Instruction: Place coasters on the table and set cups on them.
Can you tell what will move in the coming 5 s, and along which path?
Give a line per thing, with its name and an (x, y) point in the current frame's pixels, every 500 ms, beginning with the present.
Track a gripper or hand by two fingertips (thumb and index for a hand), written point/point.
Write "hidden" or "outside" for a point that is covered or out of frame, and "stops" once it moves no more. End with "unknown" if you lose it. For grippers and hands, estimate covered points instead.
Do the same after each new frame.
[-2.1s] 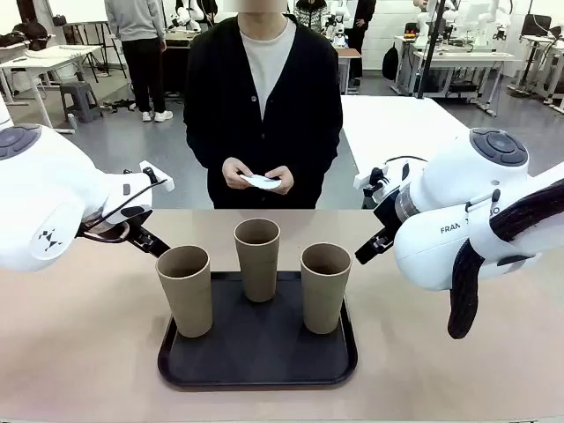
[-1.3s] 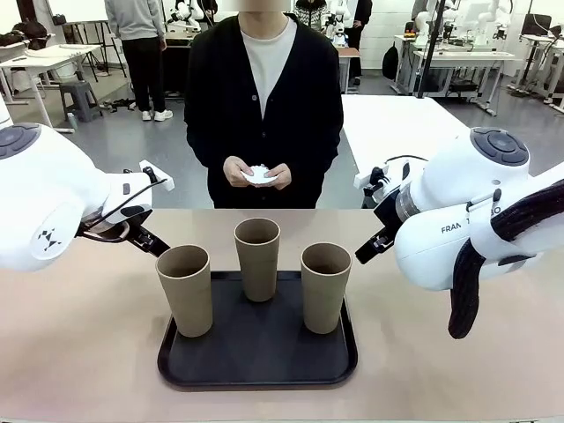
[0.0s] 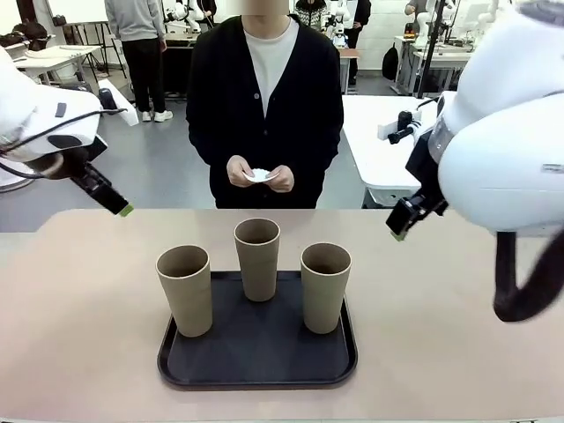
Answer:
white scalloped coaster: (261, 175) (262, 175) (259, 177) (255, 178) (257, 179) (262, 179) (267, 178) (266, 179) (254, 180) (247, 181) (247, 182)
hand on the left: (254, 176)/(255, 182) (254, 175)/(255, 182) (248, 176)/(251, 184) (243, 177)/(247, 186) (241, 178)/(243, 184) (243, 191)/(242, 197) (247, 211)/(242, 219) (248, 214)/(242, 222) (243, 191)/(240, 198) (240, 182)/(238, 189) (240, 183)/(239, 190)
hand on the right: (267, 176)/(264, 182) (269, 175)/(266, 182) (267, 175)/(263, 183) (266, 175)/(259, 184) (267, 177)/(261, 185) (271, 178)/(266, 185) (276, 179)/(271, 185) (274, 179)/(269, 185) (261, 180)/(258, 186) (254, 181)/(251, 187) (255, 181)/(252, 188)
robot's left gripper: (130, 207)/(101, 177) (92, 256)/(67, 226) (101, 245)/(75, 223) (36, 171)/(32, 198) outside outside stops
robot's right gripper: (431, 209)/(393, 230) (464, 240)/(420, 273) (455, 241)/(410, 266) (477, 217)/(454, 192) (562, 243)/outside outside outside stops

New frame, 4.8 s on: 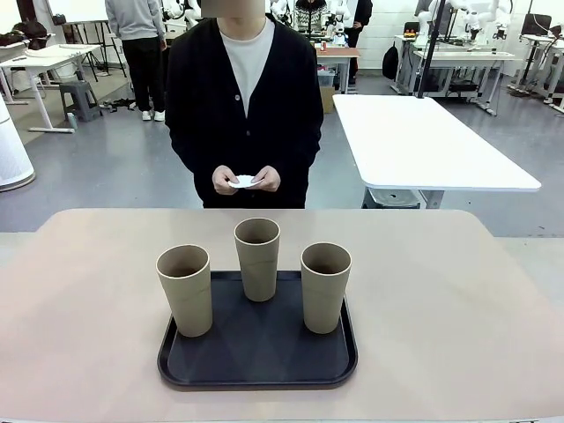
white scalloped coaster: (245, 182) (251, 183) (259, 182) (261, 182) (260, 181) stops
hand on the left: (238, 182)/(237, 189) (243, 184)/(242, 191) (250, 184)/(249, 190) (253, 184)/(251, 190) (252, 182)/(250, 189) stops
hand on the right: (252, 181)/(248, 188) (258, 182)/(258, 189) (265, 182)/(268, 189) (267, 182)/(271, 189) (266, 182)/(271, 188) stops
robot's right gripper: outside outside (550, 229)/(533, 205) (449, 207)/(429, 229) (423, 208)/(406, 230) (423, 204)/(409, 226) (401, 191)/(411, 217) (389, 190)/(399, 215) (394, 206)/(407, 230) (389, 222)/(410, 249) (397, 242)/(419, 278)

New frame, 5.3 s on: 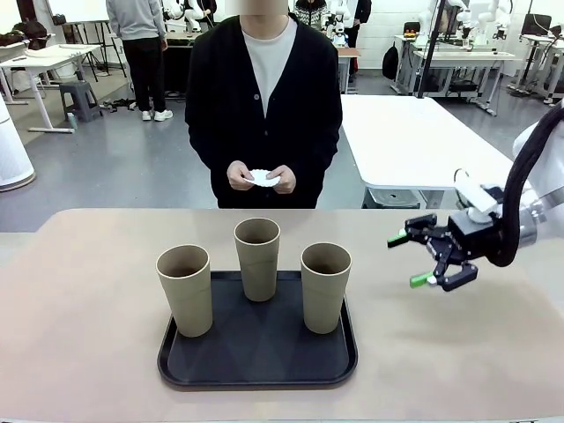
tall beige cup: (324, 287) (324, 287) (324, 287) (324, 287) (324, 287) (324, 287) (324, 287) (322, 287) (320, 287) (318, 284) (310, 266)
robot's right gripper: (389, 241)/(409, 276) (391, 238)/(411, 274) (388, 243)/(408, 277) (366, 262)/(382, 294) (350, 267)/(365, 298) (340, 269)/(355, 300) (329, 274)/(345, 306) (321, 274)/(336, 306) (311, 273)/(324, 305) (304, 281)/(313, 302) (303, 260)/(316, 290)

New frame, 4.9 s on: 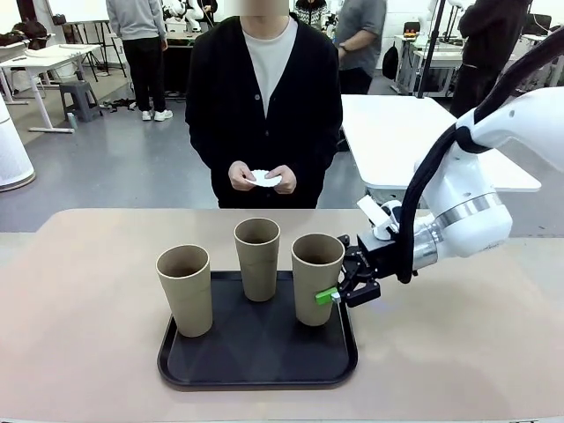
tall beige cup: (316, 278) (287, 214) (279, 194) (279, 167) (270, 108) (274, 121) (276, 135) (274, 149) (271, 164) (269, 175) (266, 185)
robot's right gripper: (303, 276)/(309, 292) (278, 204)/(288, 237) (267, 190)/(272, 221) (274, 165)/(277, 193) (259, 104)/(255, 120) (263, 127)/(263, 141) (270, 128)/(271, 141) (270, 131)/(270, 144) (265, 159)/(268, 174) (263, 172)/(266, 186) (258, 187)/(260, 201)

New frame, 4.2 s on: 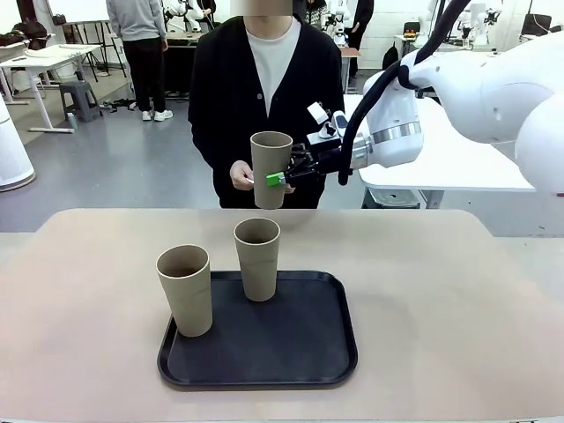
tall beige cup: (271, 169) (268, 179) (265, 189) (263, 199) (262, 205) stops
robot's right gripper: (264, 165)/(267, 181) (261, 178)/(264, 192) (257, 190)/(260, 204) (257, 197)/(259, 211) (258, 205)/(260, 219) (253, 204)/(255, 217) stops

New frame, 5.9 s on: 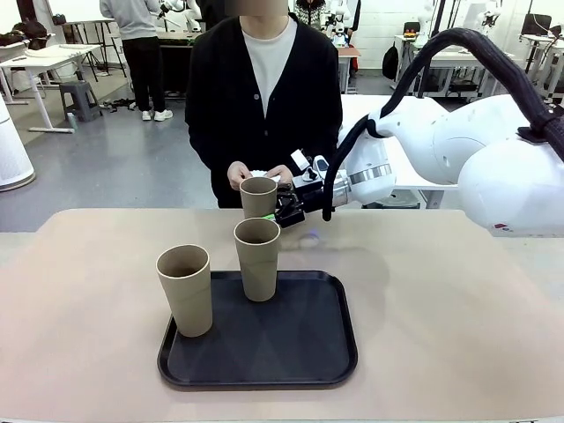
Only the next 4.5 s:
robot's right gripper: (256, 204)/(260, 222) (257, 207)/(262, 225) (265, 205)/(270, 222) (280, 190)/(284, 207) (327, 172)/(329, 190) (361, 155)/(358, 178) (361, 156)/(358, 178) (361, 156)/(358, 179) (363, 156)/(358, 178) (424, 174)/(396, 188)

